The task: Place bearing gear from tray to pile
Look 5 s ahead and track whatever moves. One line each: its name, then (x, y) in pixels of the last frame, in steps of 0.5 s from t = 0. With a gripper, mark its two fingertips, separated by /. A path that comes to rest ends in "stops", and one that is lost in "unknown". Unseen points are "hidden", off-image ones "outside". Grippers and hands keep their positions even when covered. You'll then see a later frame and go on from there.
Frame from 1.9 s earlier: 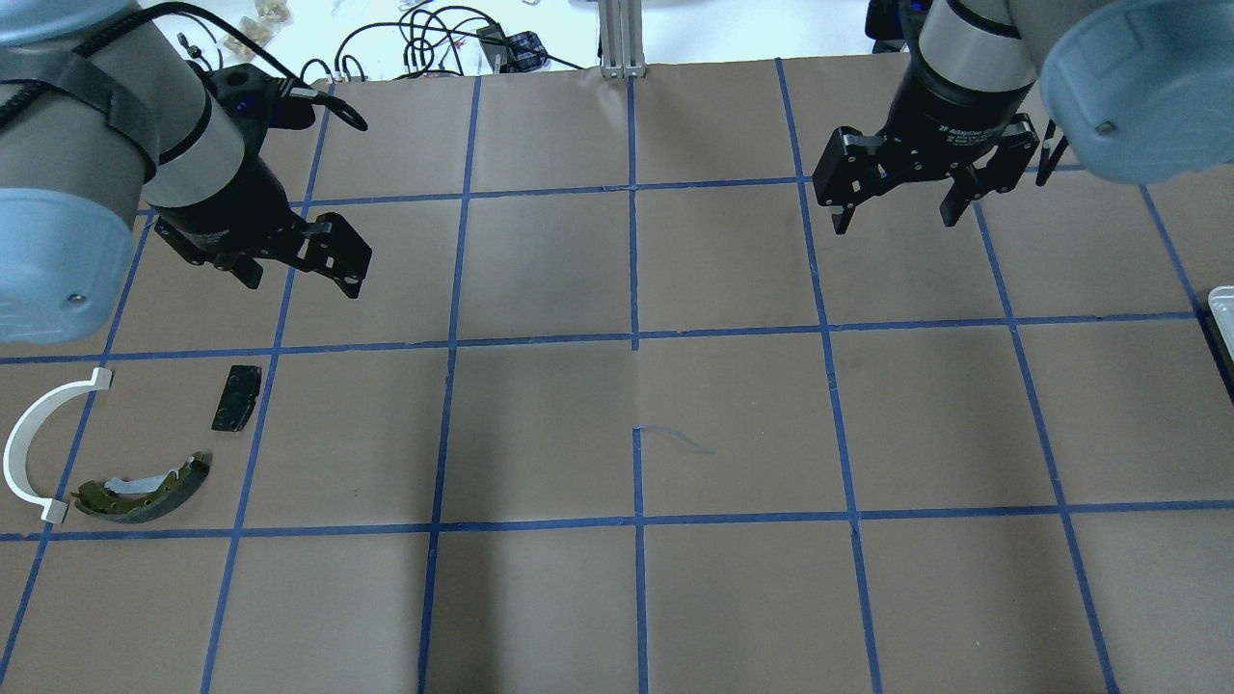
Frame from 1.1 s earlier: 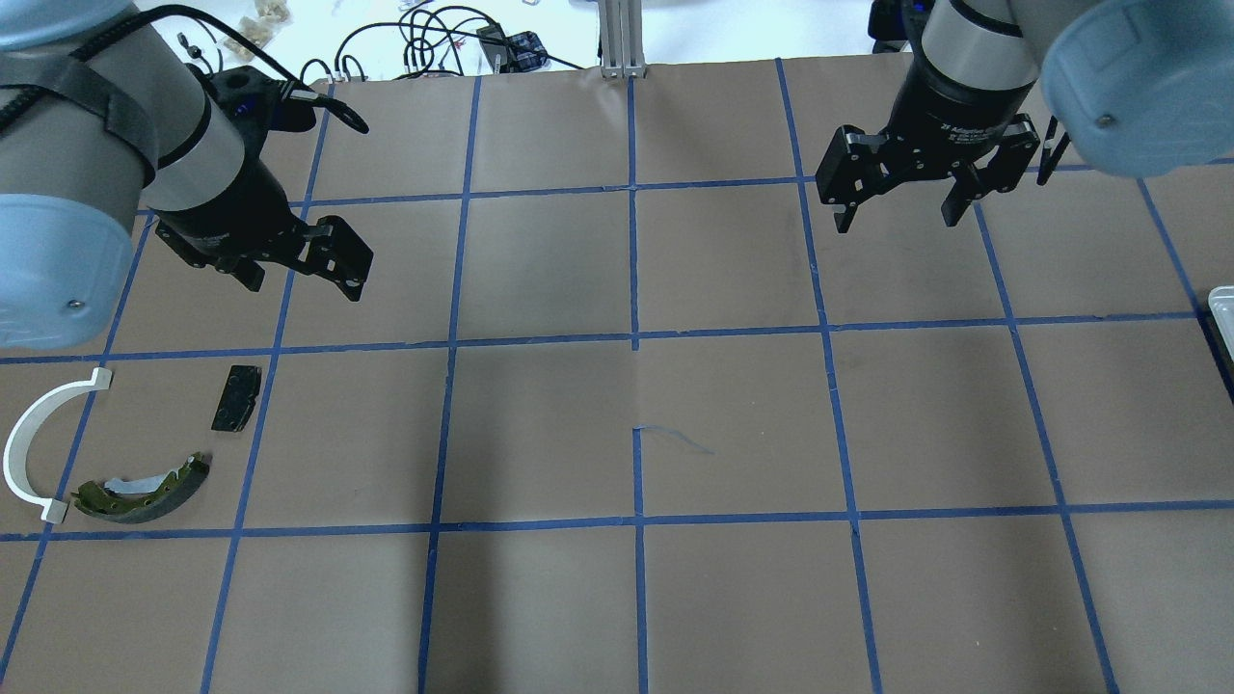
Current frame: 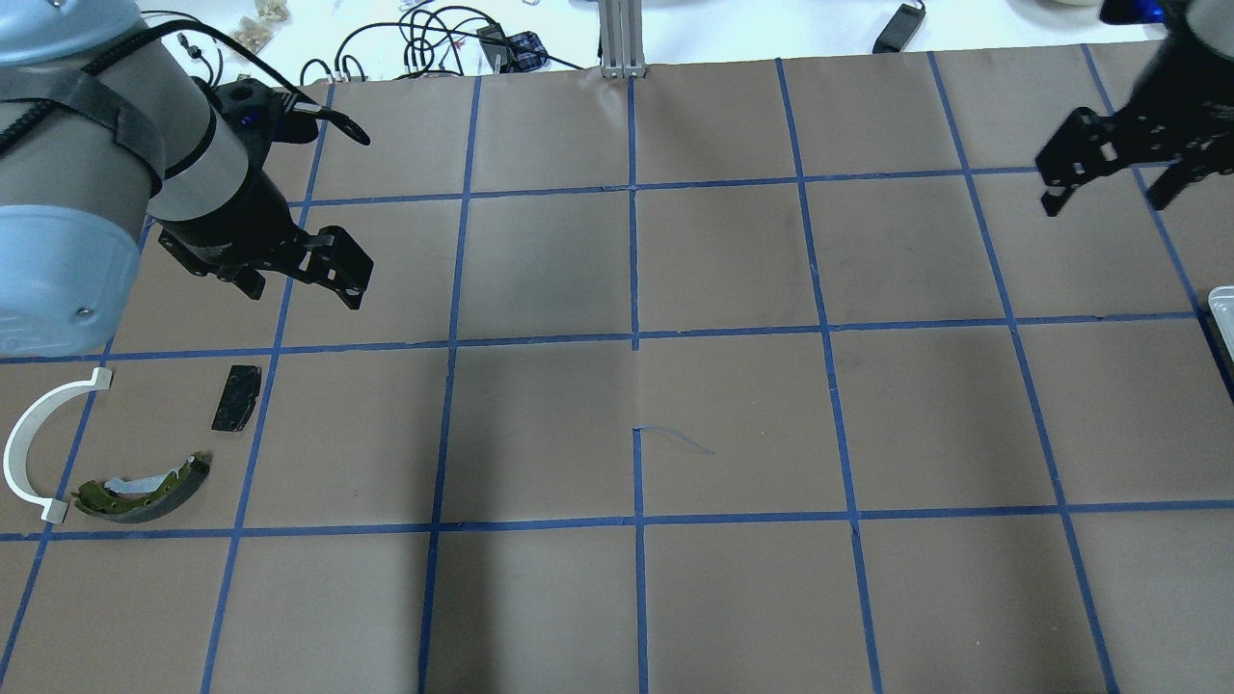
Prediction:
robot's left gripper: (266, 292)/(355, 302) (265, 295)/(354, 305) (267, 298)/(355, 307) (267, 294)/(355, 303) (271, 300)/(358, 309) (272, 311)/(359, 320) (270, 308)/(357, 318) (261, 303)/(352, 313) (259, 311)/(351, 319) (263, 316)/(353, 325) (253, 326)/(344, 337)
robot's right gripper: (1148, 227)/outside outside outside outside outside outside outside outside stops

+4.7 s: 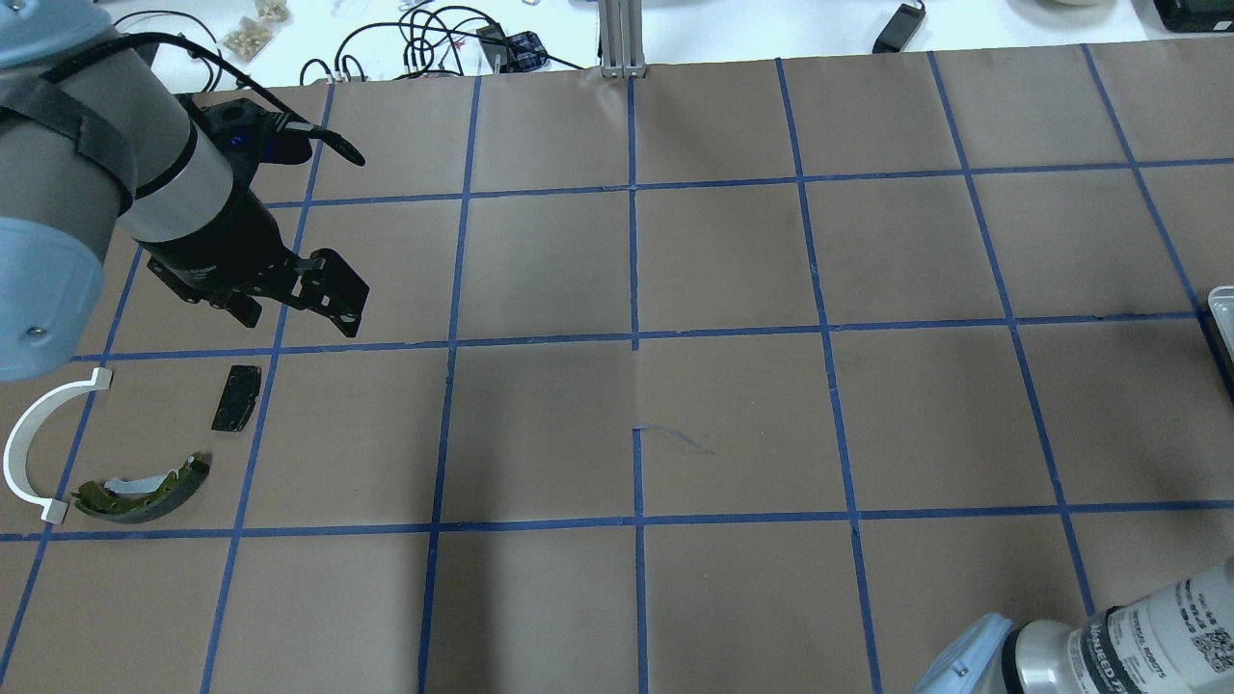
robot's left gripper: (261, 320)/(352, 328) (251, 327)/(342, 338) (248, 333)/(339, 344) (233, 330)/(325, 341) (213, 328)/(306, 334) (272, 321)/(363, 325) (296, 334)/(388, 350) (296, 343)/(387, 358) (323, 337)/(409, 348) (436, 336)/(511, 350) (531, 351)/(598, 365)
robot's right gripper: outside outside outside outside (1001, 265)/(1018, 255) (725, 330)/(744, 325) (604, 403)/(622, 400) (599, 389)/(640, 381) (714, 314)/(791, 308) (958, 269)/(1038, 258) (1168, 297)/outside

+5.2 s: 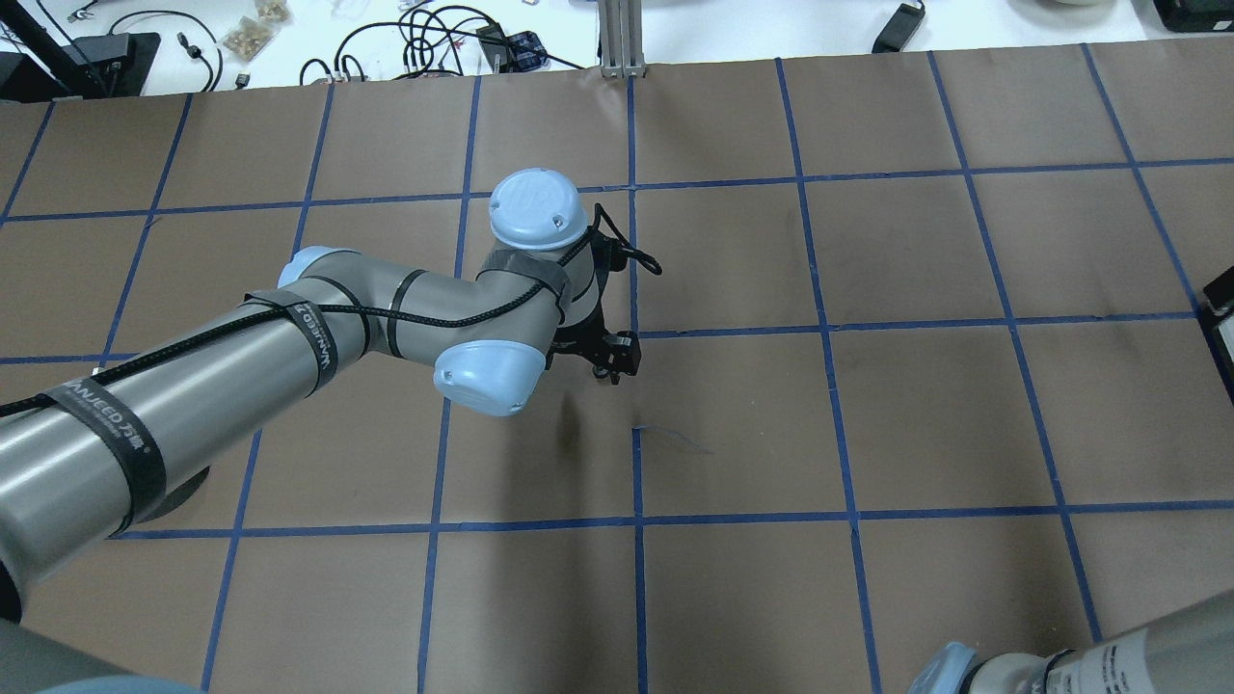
small black bearing gear: hidden hidden hidden hidden hidden hidden hidden hidden hidden (695, 364) (628, 391)
robot's left gripper: (551, 363)/(613, 376) (568, 366)/(621, 378) (581, 374)/(608, 381) (580, 351)/(601, 356) (467, 292)/(488, 296) (286, 290)/(308, 295) (180, 331)/(201, 335) (156, 354)/(174, 358) (163, 390)/(181, 393) (173, 408)/(191, 411) (157, 409)/(196, 415)
robot's right gripper: (1232, 318)/outside outside outside outside outside outside outside (1091, 299)/(1113, 299) (820, 318)/(841, 318) (648, 397)/(668, 394) (593, 424)/(611, 421)

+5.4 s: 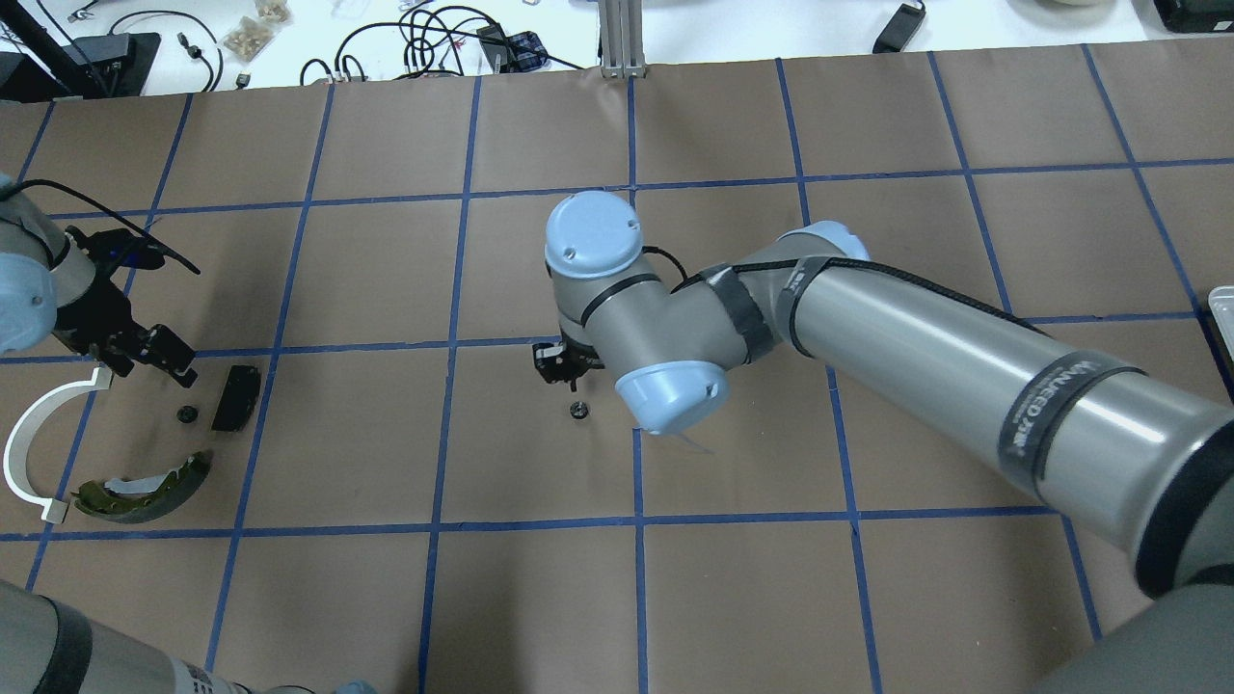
robot's left gripper: (132, 373)/(191, 383) (204, 282)/(267, 294) (398, 278)/(465, 285) (526, 335)/(594, 339) (547, 388)/(612, 393) (553, 409)/(601, 414) (561, 410)/(594, 414) (557, 397)/(574, 398) (416, 335)/(433, 336) (217, 329)/(233, 331) (113, 373)/(127, 376)
robot's right gripper: (591, 392)/(633, 387) (728, 270)/(804, 261) (841, 176)/(941, 166) (846, 183)/(954, 170) (835, 197)/(936, 186) (833, 217)/(933, 207) (837, 218)/(937, 208) (836, 219)/(936, 210) (842, 238)/(942, 229) (853, 243)/(956, 233) (882, 215)/(988, 207)

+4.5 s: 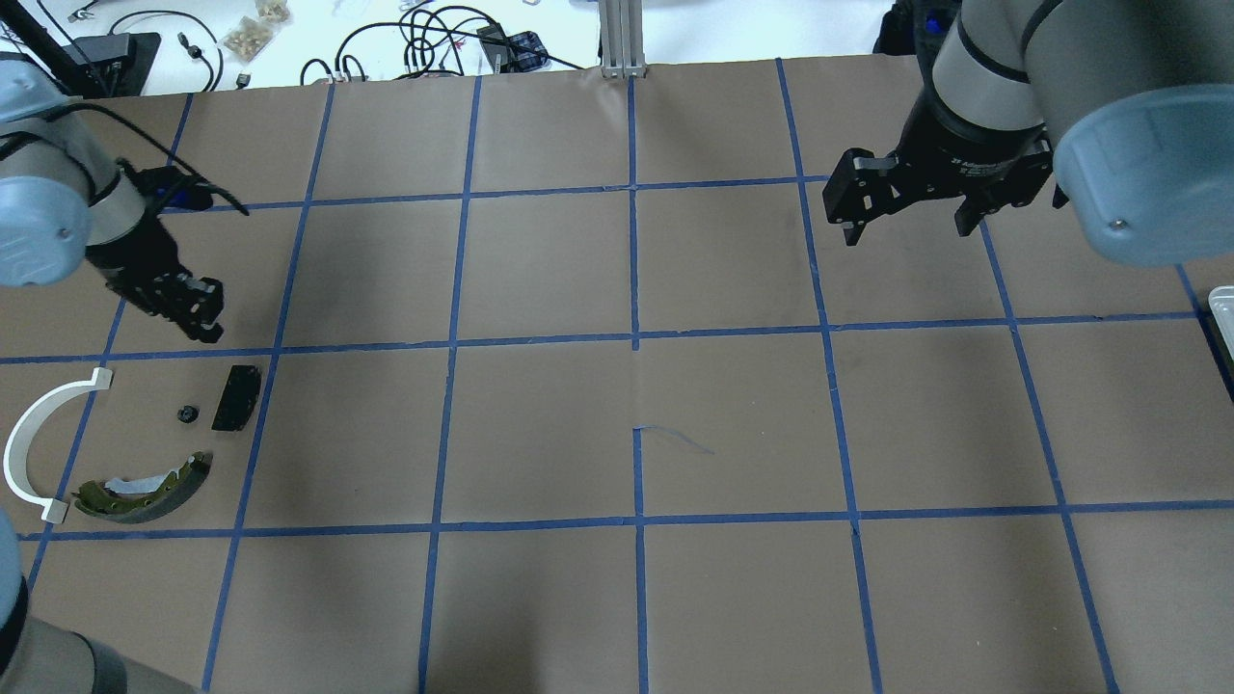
robot's left gripper: (201, 334)/(217, 336) (112, 376)/(126, 378) (134, 391)/(148, 393) (146, 399)/(159, 401) (150, 404)/(163, 406) (154, 407)/(166, 409) (138, 402)/(174, 407) (119, 345)/(166, 353) (140, 246)/(212, 247) (244, 212)/(326, 218) (298, 252)/(385, 254)
robot's right gripper: (855, 241)/(959, 231) (882, 214)/(989, 205) (878, 213)/(985, 205) (877, 221)/(983, 212) (877, 224)/(983, 216) (875, 224)/(981, 216) (874, 222)/(979, 214) (873, 224)/(978, 216) (871, 226)/(975, 219) (867, 218)/(969, 210) (868, 216)/(971, 208)

